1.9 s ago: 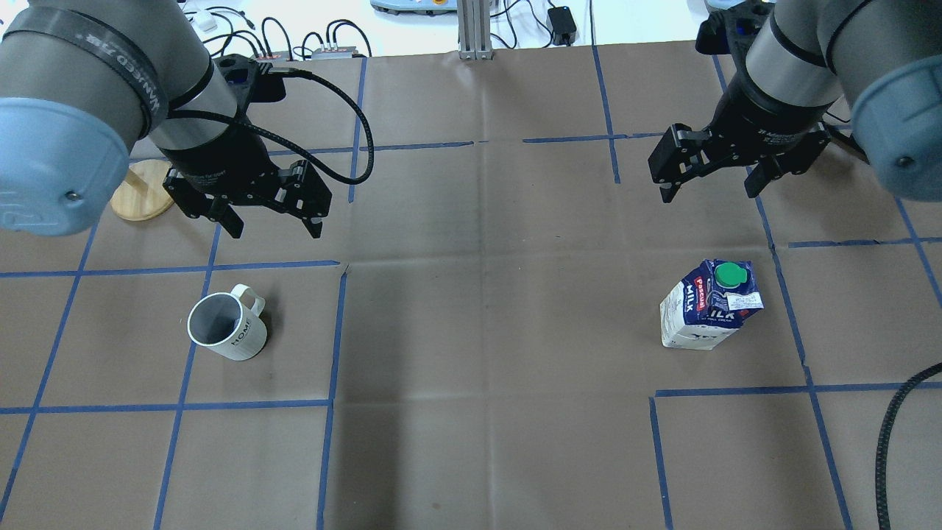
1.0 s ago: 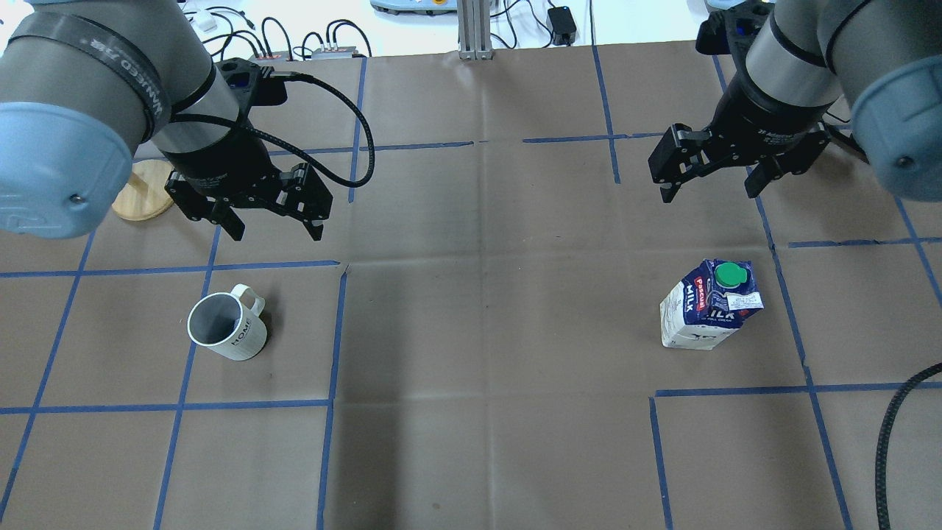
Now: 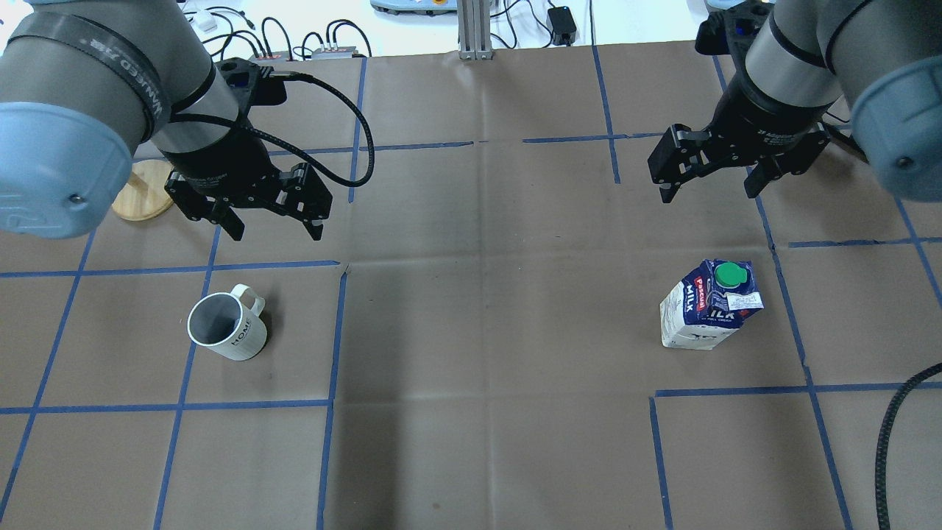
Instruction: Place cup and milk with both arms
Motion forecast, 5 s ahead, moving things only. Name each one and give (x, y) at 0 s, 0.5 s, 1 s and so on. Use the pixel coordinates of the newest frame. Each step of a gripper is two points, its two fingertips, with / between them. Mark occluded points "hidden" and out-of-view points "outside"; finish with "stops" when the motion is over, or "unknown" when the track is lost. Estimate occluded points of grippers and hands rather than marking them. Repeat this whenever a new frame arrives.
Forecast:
robot's left gripper: (244, 235)/(316, 235) (243, 235)/(315, 235) (203, 235)/(269, 243) (152, 257)/(211, 268) (125, 270)/(179, 285) (135, 290)/(187, 305) (149, 296)/(199, 311) (157, 302)/(205, 316) (168, 310)/(214, 322) (189, 321)/(212, 327) (202, 324)/(204, 324)

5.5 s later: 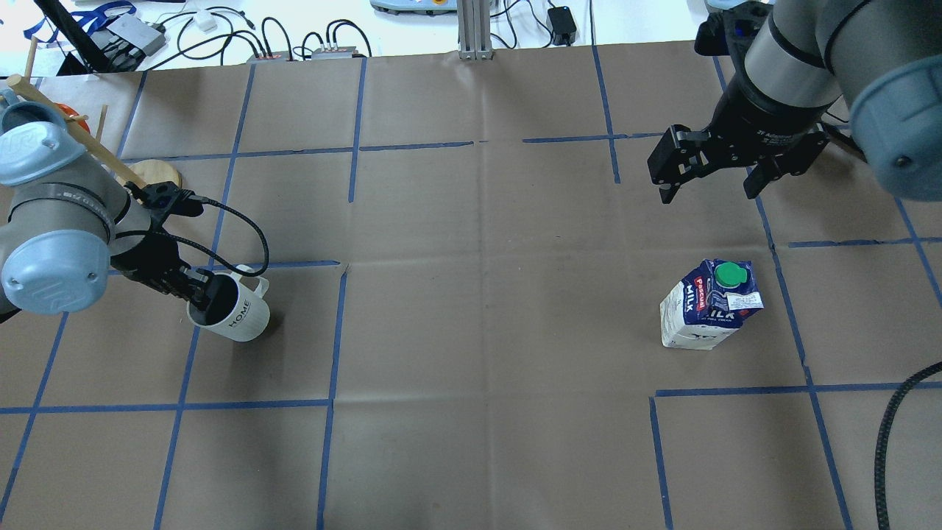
white mug: (230, 306) (267, 266) (338, 221) (394, 184) (438, 179) (458, 184) stops
robot's left gripper: (203, 306)/(205, 306) (251, 256)/(253, 256) (315, 223)/(317, 223) (369, 189)/(371, 189) (415, 183)/(417, 183) (433, 192)/(436, 192) (419, 196)/(445, 192) (351, 199)/(409, 190) (249, 241)/(325, 238) (177, 273)/(264, 282) (180, 299)/(265, 311)
robot's right gripper: (667, 195)/(745, 191) (667, 195)/(744, 192) (667, 195)/(745, 192) (667, 195)/(745, 191) (667, 195)/(744, 191) (667, 195)/(745, 191) (668, 195)/(745, 191) (668, 194)/(746, 190) (678, 189)/(755, 186) (728, 181)/(806, 181) (715, 218)/(787, 219)

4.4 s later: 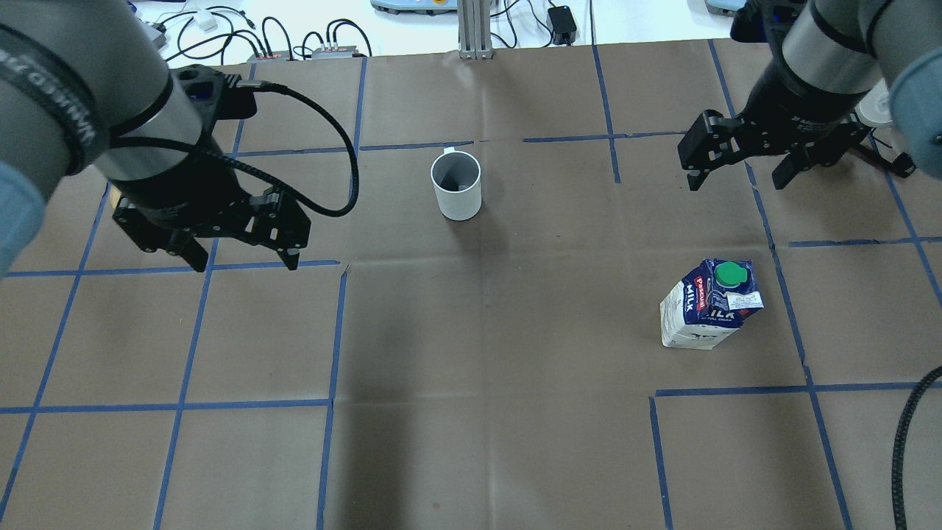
blue and white milk carton: (708, 306) (708, 306) (708, 306) (708, 306) (709, 306) (716, 289) (723, 244) (696, 178) (622, 125) (545, 127) (525, 137)
robot's left gripper: (183, 271)/(269, 277) (179, 297)/(264, 309) (184, 304)/(269, 315) (187, 311)/(271, 321) (184, 320)/(268, 329) (184, 329)/(268, 339) stops
robot's right gripper: (721, 180)/(799, 181) (719, 211)/(793, 212) (698, 250)/(765, 253) (688, 280)/(752, 284) (693, 287)/(744, 290) (712, 277)/(738, 278) (728, 226)/(756, 227) (707, 150)/(734, 149) (602, 91)/(625, 90) (527, 107)/(548, 104) (519, 121)/(538, 117)

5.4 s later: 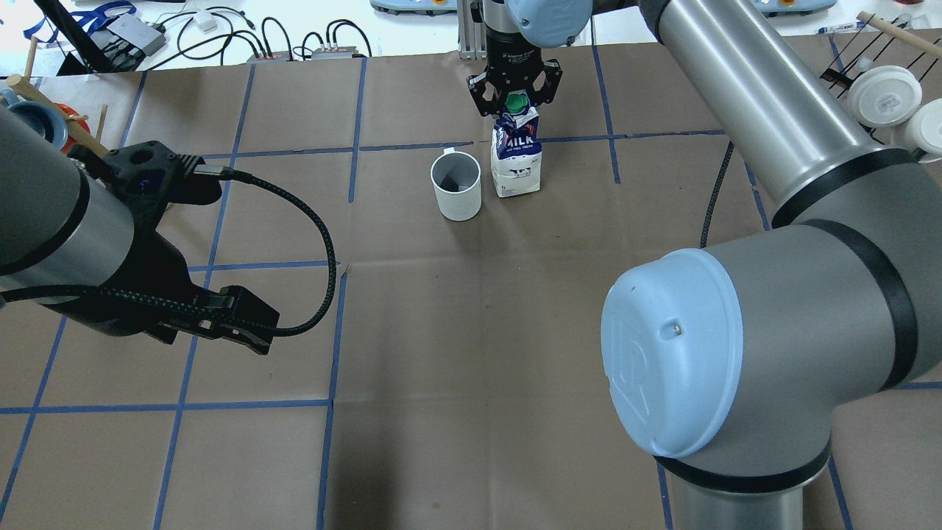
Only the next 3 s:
robot's left gripper: (178, 334)/(264, 344) (173, 341)/(259, 350) (154, 353)/(241, 356) (142, 351)/(230, 352) stops
robot's right gripper: (509, 125)/(529, 121) (501, 124)/(532, 118) (518, 91)/(576, 77) (594, 80)/(660, 67) (653, 154)/(734, 151) (672, 200)/(754, 197) (686, 197)/(769, 195)

